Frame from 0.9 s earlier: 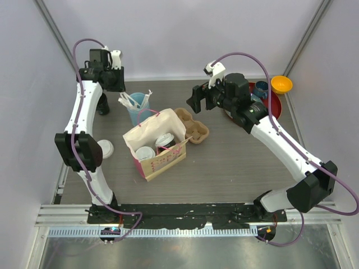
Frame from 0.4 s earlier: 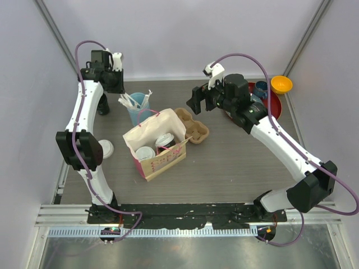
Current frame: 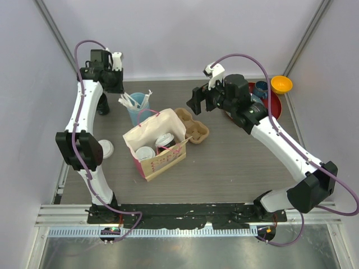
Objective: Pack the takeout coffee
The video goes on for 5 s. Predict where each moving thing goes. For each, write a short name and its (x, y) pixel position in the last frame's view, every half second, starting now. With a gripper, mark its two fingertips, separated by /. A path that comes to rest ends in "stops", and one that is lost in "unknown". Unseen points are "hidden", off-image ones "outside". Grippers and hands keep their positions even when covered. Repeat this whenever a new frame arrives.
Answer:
white wrapped straw: (134, 103) (130, 98) (119, 84) (116, 92) hidden (168, 95) (166, 118) hidden hidden hidden hidden
robot's left gripper: (123, 92)/(123, 92) (120, 86)/(120, 86) (111, 77)/(111, 77) (105, 87)/(105, 87) (108, 92)/(111, 94) (94, 85)/(119, 92) (102, 92)/(124, 96) (101, 92)/(124, 97) (114, 92)/(124, 93) (113, 81)/(123, 82) (121, 88)/(128, 88)
robot's right gripper: (188, 103)/(204, 93) (188, 103)/(203, 92) (178, 97)/(192, 80) (119, 105)/(127, 78) (115, 94)/(115, 93) (164, 79)/(164, 79) (161, 108)/(161, 108) (152, 115)/(161, 108) (165, 103)/(179, 92) (169, 103)/(184, 93) (171, 104)/(185, 93)

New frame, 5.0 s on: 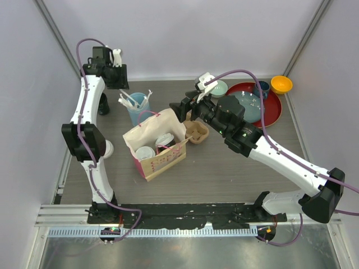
white wrapped straw: (133, 101) (134, 101) (131, 95) (121, 83) (117, 87) hidden (168, 84) (164, 119) hidden hidden hidden
robot's left gripper: (121, 88)/(128, 87) (124, 88)/(124, 88) (122, 82)/(122, 82) (110, 70)/(110, 70) (102, 76)/(102, 76) (109, 81)/(109, 81) (93, 82)/(118, 89) (98, 94)/(121, 98) (97, 97)/(120, 101) (98, 116)/(119, 119) (102, 139)/(121, 140)
robot's right gripper: (171, 104)/(185, 93) (170, 105)/(184, 94) (169, 107)/(183, 95) (155, 100)/(167, 82) (116, 100)/(124, 78) (113, 88)/(113, 88) (174, 72)/(174, 72) (165, 112)/(165, 112) (169, 108)/(186, 100) (238, 99)/(259, 101) (243, 125)/(261, 131)

